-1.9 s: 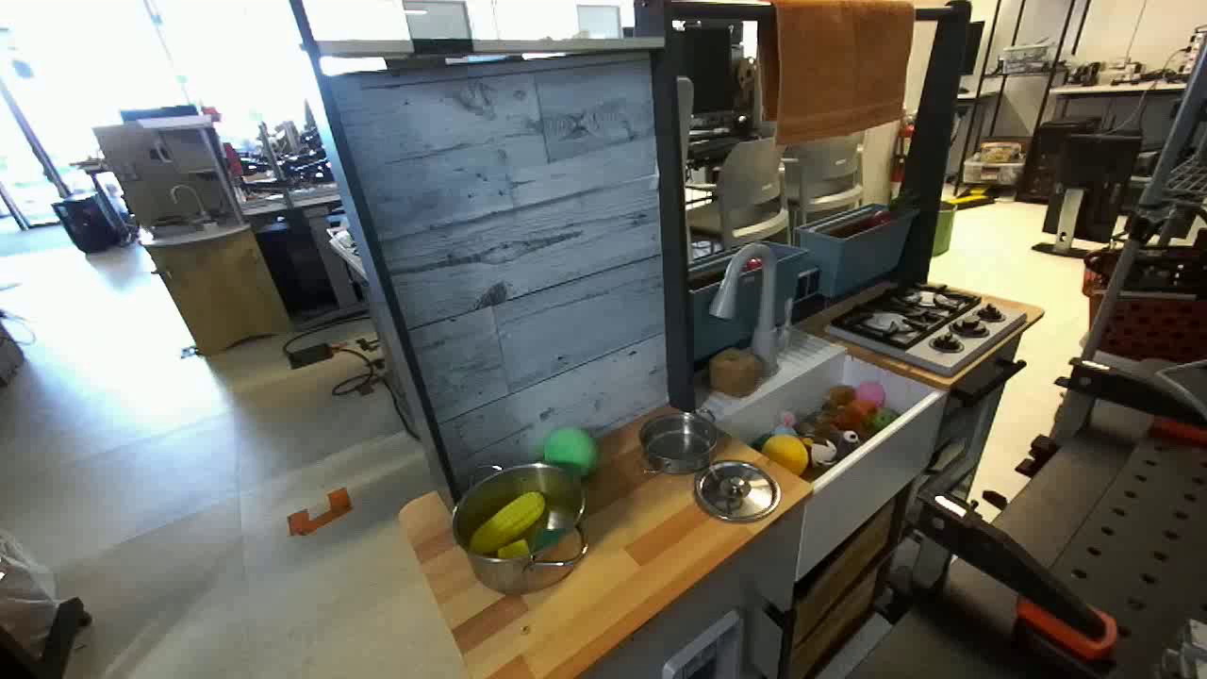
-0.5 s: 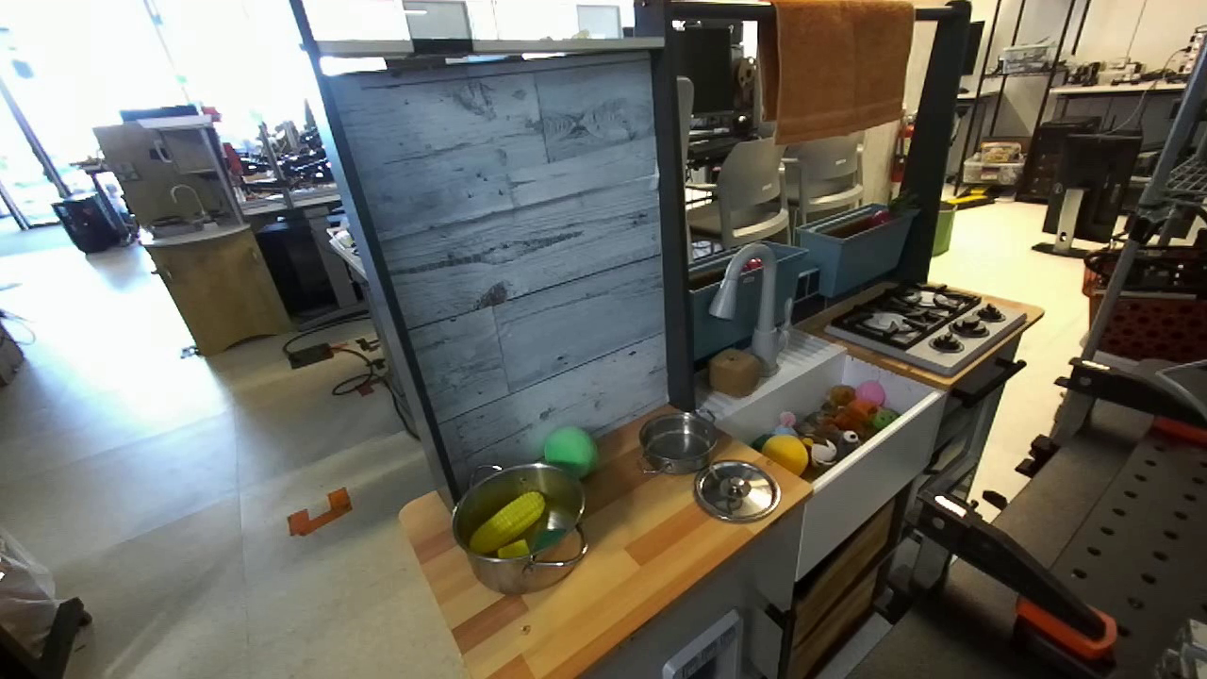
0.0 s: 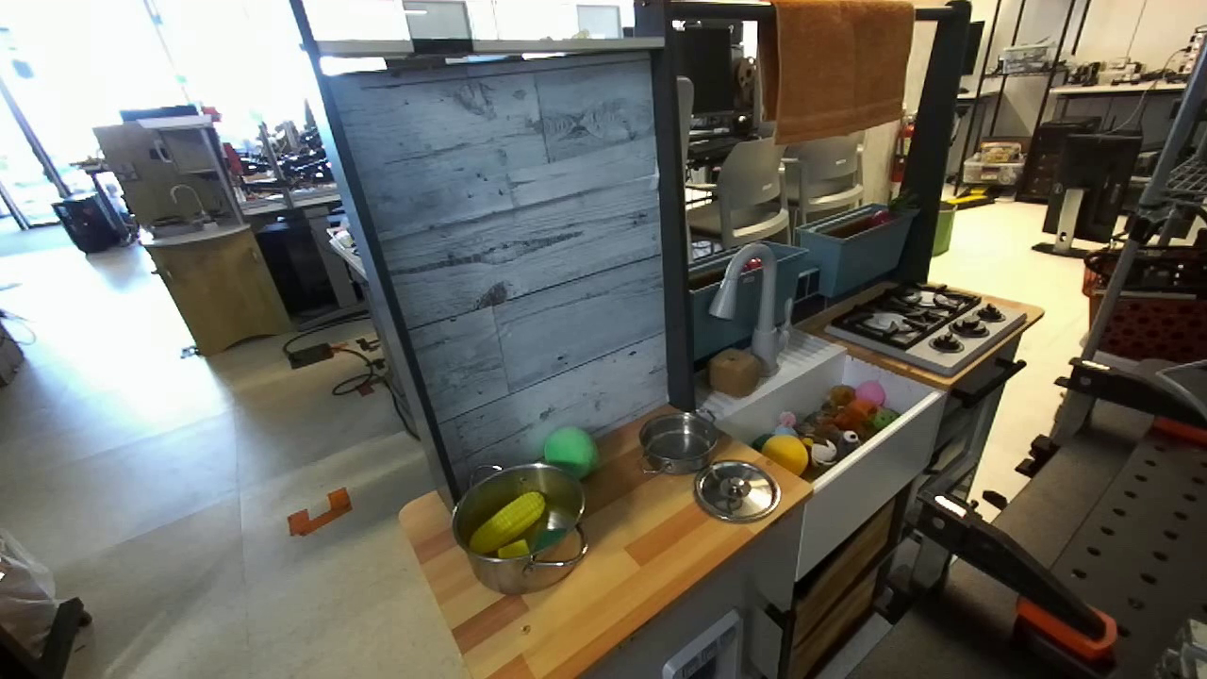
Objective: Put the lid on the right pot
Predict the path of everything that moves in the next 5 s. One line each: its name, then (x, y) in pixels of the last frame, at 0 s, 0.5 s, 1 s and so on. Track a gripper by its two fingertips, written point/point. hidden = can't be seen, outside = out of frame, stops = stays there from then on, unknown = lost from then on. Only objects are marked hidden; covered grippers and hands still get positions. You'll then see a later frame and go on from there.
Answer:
gripper: outside (1034, 80)/(1013, 83) (913, 233)/(903, 258) (849, 353)/(837, 394) (795, 397)/(769, 440) (758, 397)/(737, 442) (739, 459)/(722, 511) (726, 474)/(712, 512) (720, 464)/(706, 496) (719, 466)/(714, 477) (715, 469)/(710, 480)

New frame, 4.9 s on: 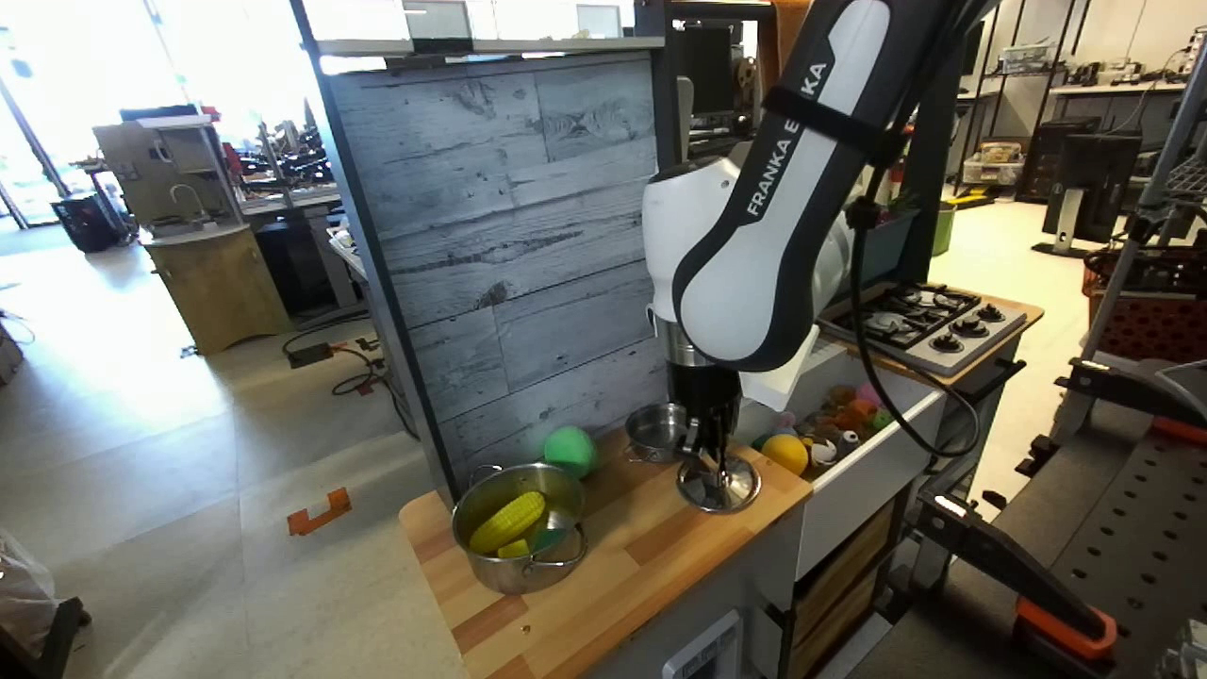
round steel lid: (719, 483) (719, 489) (726, 490) (760, 441) (792, 383) (778, 253) (738, 249) (729, 338) (700, 406) (675, 404) (667, 394)
gripper: (717, 468)/(712, 479) (719, 474)/(713, 484) (725, 476)/(720, 487) (743, 465)/(738, 476) (791, 369)/(785, 378) (783, 229)/(775, 235) (737, 243)/(729, 249) (749, 332)/(742, 339) (701, 400)/(695, 409) (671, 380)/(664, 389) (666, 383)/(658, 391)

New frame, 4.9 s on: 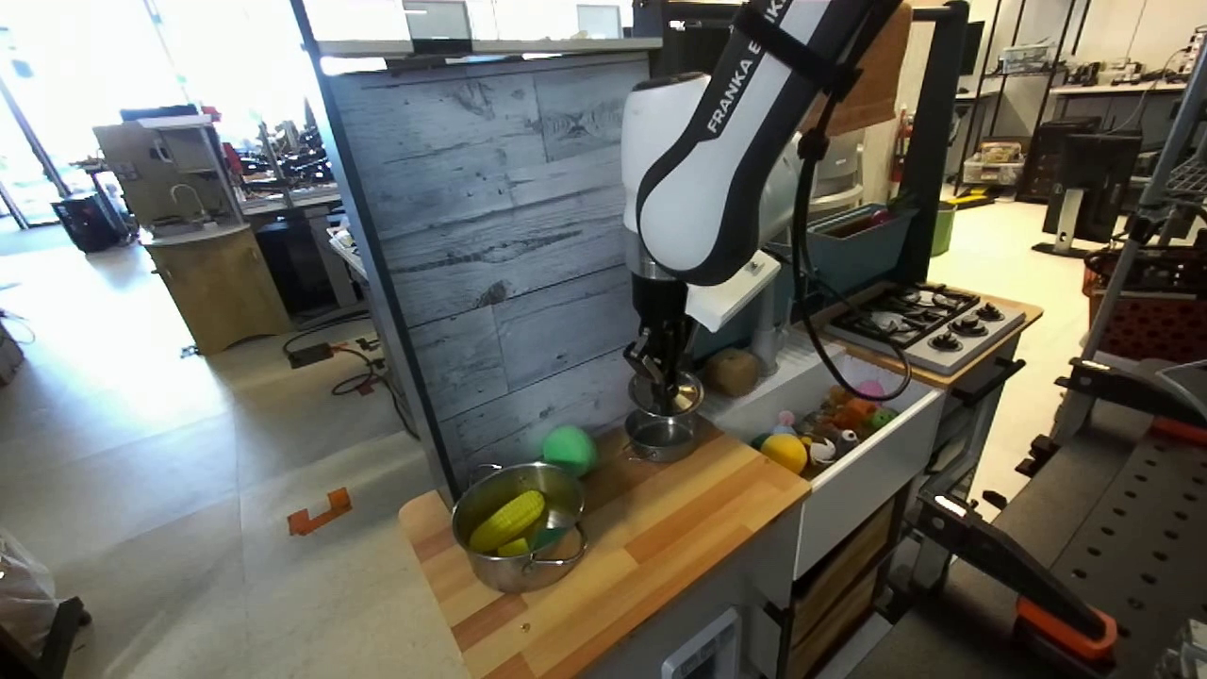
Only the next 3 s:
round steel lid: (666, 390) (671, 404) (677, 417) (673, 428) (664, 436) stops
gripper: (668, 381)/(661, 389) (676, 407)/(669, 416) (683, 412)/(675, 420) (677, 416)/(670, 424) (668, 423)/(661, 432) (671, 418)/(655, 437) (677, 404)/(644, 443)

